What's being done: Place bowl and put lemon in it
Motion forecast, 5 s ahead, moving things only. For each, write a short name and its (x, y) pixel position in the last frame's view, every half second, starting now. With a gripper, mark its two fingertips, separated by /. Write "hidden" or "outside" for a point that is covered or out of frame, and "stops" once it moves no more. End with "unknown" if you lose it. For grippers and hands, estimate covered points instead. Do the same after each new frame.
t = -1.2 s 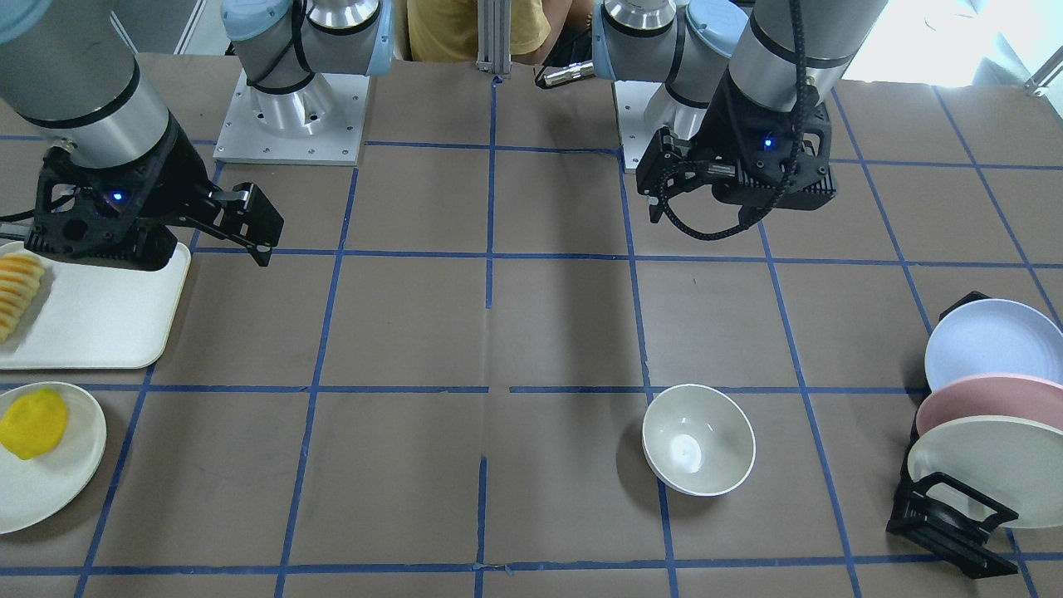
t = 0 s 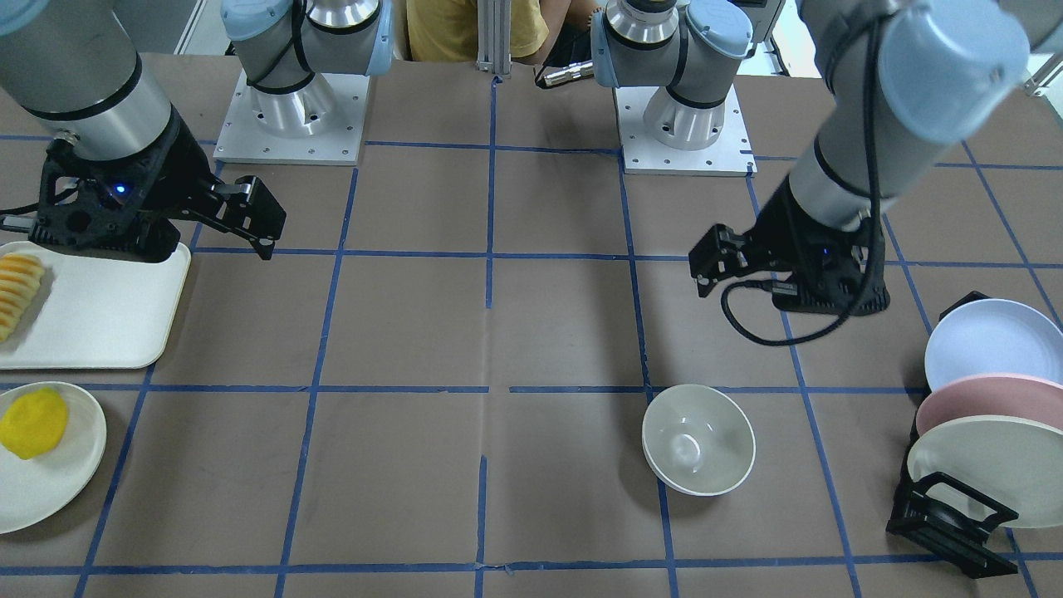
white bowl: (698, 440) (698, 440) (698, 440) (697, 440) (695, 441) (693, 442) (640, 426) (571, 405) (506, 387) (500, 386) (494, 385)
robot's left gripper: (780, 296)/(704, 292) (800, 428)/(733, 424) (785, 449)/(723, 443) (768, 442)/(714, 437) (741, 445)/(726, 444) (731, 447)/(731, 447) (733, 448)/(733, 448) (625, 413)/(625, 413) (547, 390)/(547, 390) (537, 385)/(537, 385) (543, 387)/(530, 388)
robot's right gripper: (269, 254)/(183, 246) (269, 259)/(183, 251) (226, 281)/(141, 269) (95, 349)/(11, 335) (47, 382)/outside (36, 424)/outside (57, 450)/outside (62, 450)/outside (71, 435)/outside (52, 432)/(5, 434) (51, 436)/(0, 438)

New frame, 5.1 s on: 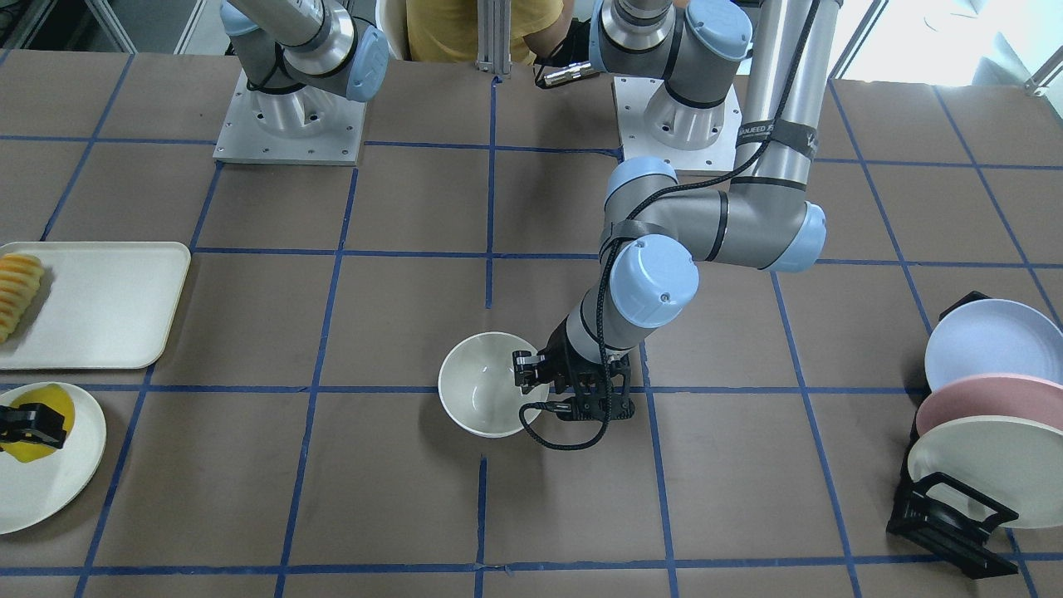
yellow lemon: (38, 422) (215, 436) (307, 422) (390, 405) (473, 387) (484, 378) (487, 379) (491, 389) (495, 399) stops
robot's left gripper: (551, 389)/(528, 389) (671, 364)/(602, 358) (752, 269)/(673, 263) (757, 259)/(678, 254) stops
robot's right gripper: (65, 440)/(13, 441) (230, 456)/(180, 455) (387, 444)/(341, 438) (483, 423)/(439, 418) (501, 405)/(459, 402) (503, 390)/(463, 387) (504, 391)/(464, 388) (516, 390)/(456, 386) (474, 383)/(406, 378) (294, 351)/(214, 338) (212, 297)/(129, 277)

